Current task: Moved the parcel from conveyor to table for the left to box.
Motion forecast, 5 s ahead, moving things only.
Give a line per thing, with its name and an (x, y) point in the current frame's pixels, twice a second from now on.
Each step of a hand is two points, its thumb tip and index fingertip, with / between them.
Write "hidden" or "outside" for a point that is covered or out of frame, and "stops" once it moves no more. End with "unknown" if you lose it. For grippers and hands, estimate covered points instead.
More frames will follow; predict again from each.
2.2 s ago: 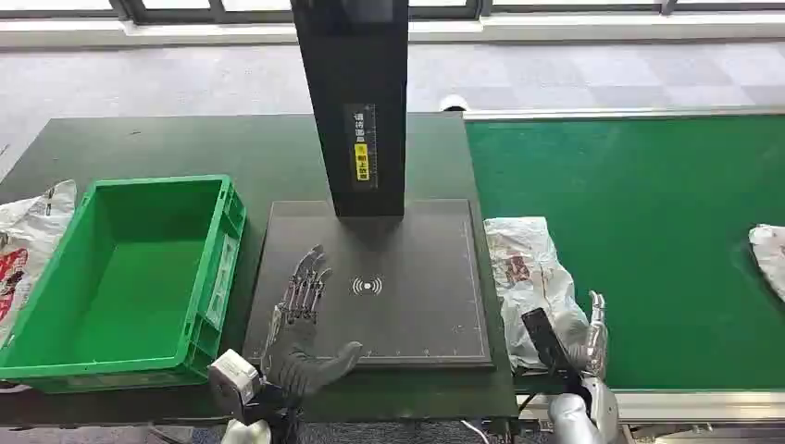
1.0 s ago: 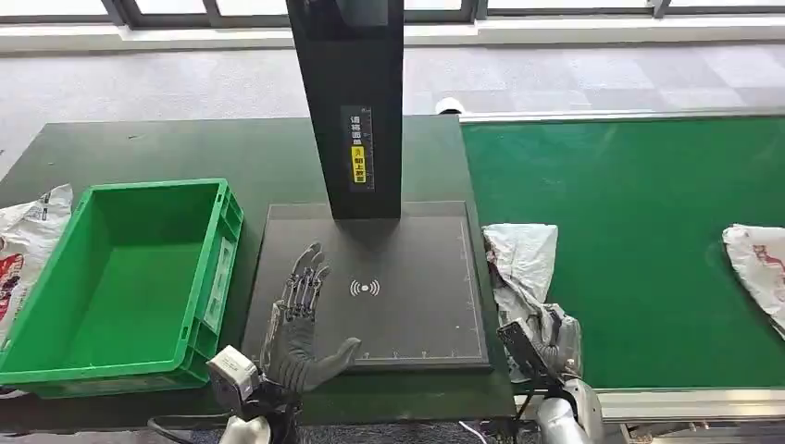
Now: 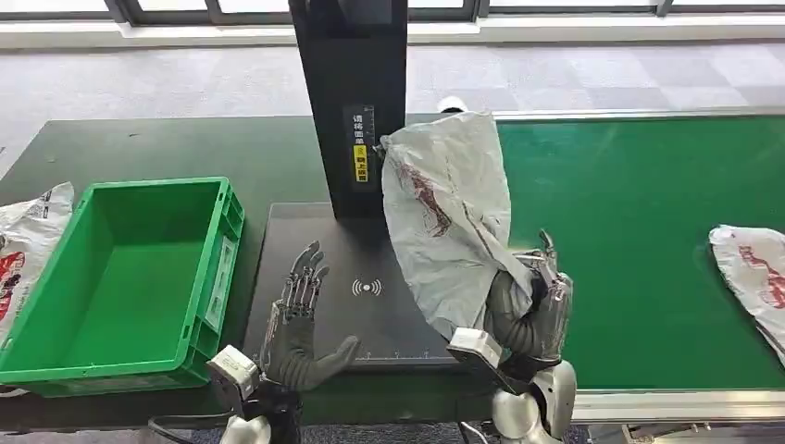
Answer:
crumpled white plastic parcel with red print: (451, 226) (400, 245) (372, 269) (369, 280) (375, 295) (382, 301) (383, 302) (384, 302) (385, 302) (383, 298) (363, 296)
long white plastic parcel with red print: (764, 294) (761, 300) (757, 305) (751, 307) (744, 309) (737, 310) (731, 311) (725, 312) (718, 313) (710, 313) (703, 313)
left robot hand: (353, 340)/(326, 269) (355, 340)/(326, 267) (355, 341)/(326, 267) (355, 342)/(327, 267) (356, 345)/(327, 269) (354, 345)/(323, 271) (369, 328)/(337, 257) (396, 303)/(362, 232) (402, 307)/(370, 239) (402, 297)/(378, 266) (390, 297)/(364, 264)
right robot hand: (502, 275)/(515, 255) (443, 281)/(456, 260) (407, 289)/(418, 266) (402, 294)/(413, 267) (426, 301)/(460, 257) (472, 293)/(543, 235) (508, 277)/(609, 219) (536, 264)/(662, 209) (529, 260)/(650, 205) (521, 258)/(639, 200) (515, 255)/(632, 197)

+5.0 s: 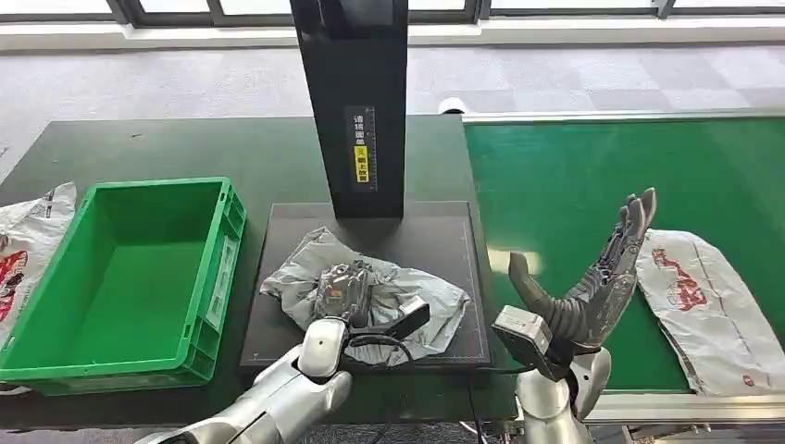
crumpled white plastic parcel with red print: (363, 296) (277, 243) (193, 253) (108, 264) (112, 286) stops
long white plastic parcel with red print: (703, 313) (697, 313) (689, 312) (681, 312) (671, 312) (664, 312) (656, 312) (647, 312) (637, 312) (627, 312) (618, 312)
left robot hand: (390, 297)/(364, 264) (298, 251)/(275, 213) (195, 256)/(167, 237) (92, 261)/(59, 261) (98, 276)/(54, 259) (81, 285)/(6, 249) (50, 252)/(1, 264) (100, 257)/(57, 236) (203, 283)/(148, 216) (219, 295)/(163, 225) (226, 300)/(170, 229)
right robot hand: (515, 255)/(632, 197) (519, 260)/(634, 204) (529, 267)/(648, 213) (538, 275)/(661, 222) (539, 274)/(663, 221) (538, 276)/(662, 223) (539, 274)/(657, 225) (553, 277)/(653, 234) (571, 295)/(648, 259) (571, 315)/(644, 297) (568, 323)/(635, 312)

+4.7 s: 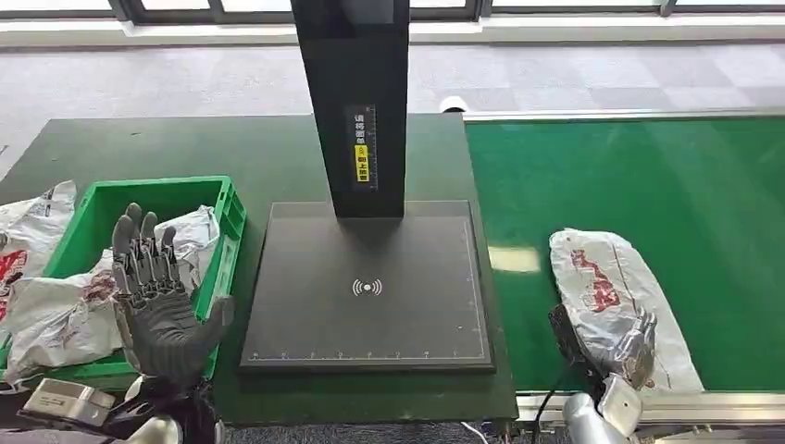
long white plastic parcel with red print: (623, 312) (614, 312) (596, 310) (576, 276) (555, 235) (534, 195) (485, 206) (429, 230) (393, 256) (379, 274) (380, 285)
left robot hand: (226, 299)/(169, 228) (227, 301)/(170, 229) (236, 305)/(176, 229) (244, 306)/(185, 229) (252, 307)/(194, 229) (260, 308)/(203, 228) (264, 308)/(209, 228) (268, 308)/(215, 228) (273, 308)/(220, 228) stops
right robot hand: (572, 323)/(643, 312) (565, 323)/(629, 313) (572, 324)/(607, 320) (564, 306)/(593, 298) (551, 283)/(582, 270) (539, 261)/(570, 241) (496, 267)/(521, 243) (446, 281)/(464, 253) (413, 302)/(431, 249) (395, 316)/(422, 243) (390, 319)/(427, 240)

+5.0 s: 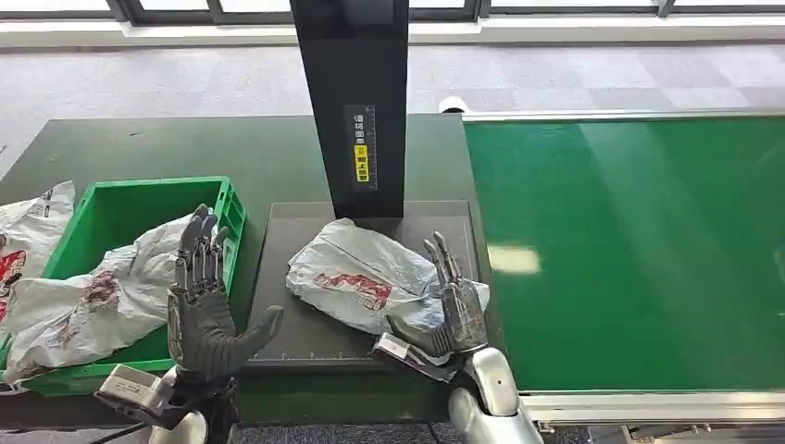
long white plastic parcel with red print: (380, 285) (383, 289) (388, 294) (390, 296) (399, 298) (400, 297) (388, 296) (307, 260) (226, 225) (157, 199) (118, 240)
wide white plastic parcel with red print: hidden (783, 251) (781, 261) (780, 270) (779, 281) (778, 289) (776, 298) (775, 303) (774, 308) (771, 313) (769, 316)
left robot hand: (277, 309)/(224, 229) (291, 305)/(239, 229) (364, 300)/(323, 220) (388, 309)/(361, 249) (413, 314)/(397, 254) (406, 313)/(396, 287) (399, 313)/(388, 288) (320, 280)/(305, 258) (242, 247)/(223, 229) (173, 221)/(151, 206) (118, 231)/(97, 222)
right robot hand: (390, 319)/(427, 240) (407, 310)/(457, 232) (489, 280)/(630, 196) (499, 282)/(653, 196) (489, 282)/(637, 194) (487, 281)/(632, 194) (482, 281)/(622, 194) (487, 280)/(629, 194) (492, 280)/(637, 195) (498, 280)/(644, 195) (516, 282)/(681, 200)

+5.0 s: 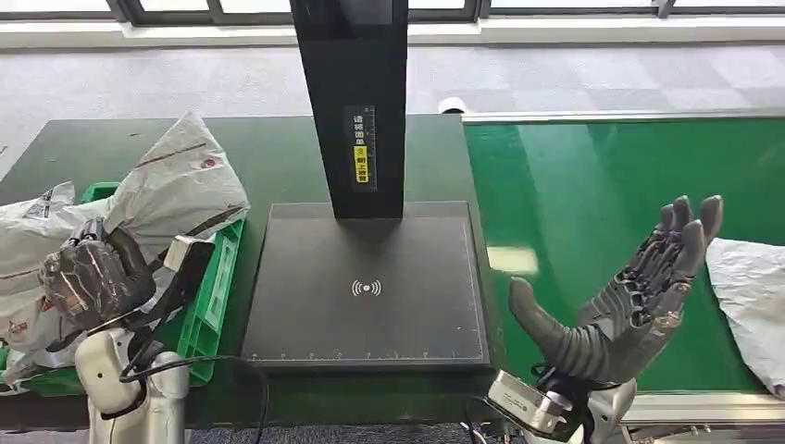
long white plastic parcel with red print: (118, 240) (113, 270) (118, 274) (122, 279) stops
wide white plastic parcel with red print: (769, 316) (765, 319) (761, 320) (756, 322) (748, 322) (740, 321) (731, 321) (722, 321) (714, 322) (707, 323) (701, 324)
left robot hand: (118, 231)/(97, 222) (116, 258)/(94, 258) (92, 254)/(61, 258) (68, 251)/(27, 258) (96, 256)/(23, 237) (211, 296)/(132, 221) (247, 313)/(175, 234) (256, 318)/(184, 239) (259, 318)/(186, 241) (261, 317)/(190, 243) (265, 317)/(195, 245)
right robot hand: (516, 282)/(681, 200) (524, 291)/(691, 211) (530, 284)/(693, 209) (536, 278)/(696, 207) (545, 262)/(675, 202) (577, 270)/(666, 224) (623, 293)/(719, 263) (650, 302)/(751, 282) (656, 314)/(746, 294) (648, 324)/(722, 304) (638, 330)/(698, 313)

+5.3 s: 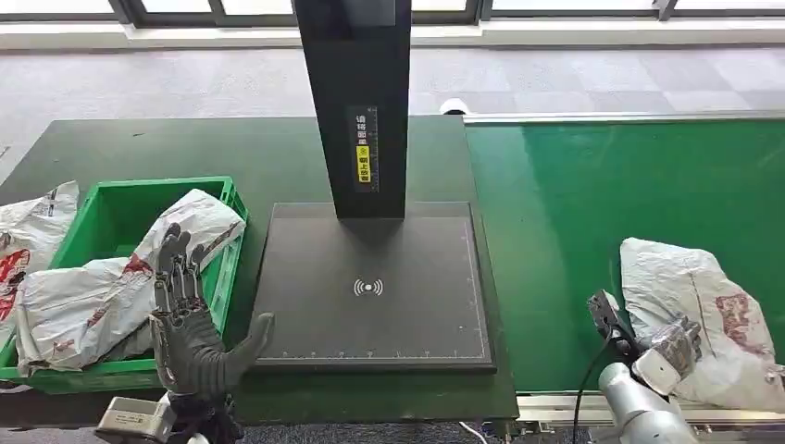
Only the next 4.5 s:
wide white plastic parcel with red print: (697, 325) (688, 325) (671, 321) (617, 291) (532, 255) (516, 245) (486, 248) (448, 264) (429, 269) (425, 267)
left robot hand: (267, 316)/(199, 247) (268, 316)/(200, 247) (265, 314)/(199, 247) (265, 312)/(200, 246) (270, 312)/(205, 246) (273, 311)/(208, 245) (276, 306)/(212, 241) (278, 300)/(217, 237) (281, 298)/(221, 234) (317, 301)/(275, 232)
right robot hand: (632, 334)/(683, 319) (633, 331)/(672, 324) (630, 318)/(660, 314) (599, 294)/(621, 285) (567, 276)/(581, 256) (565, 267)/(576, 238) (533, 265)/(542, 235) (487, 270)/(497, 244) (466, 274)/(475, 250) (462, 275)/(470, 251)

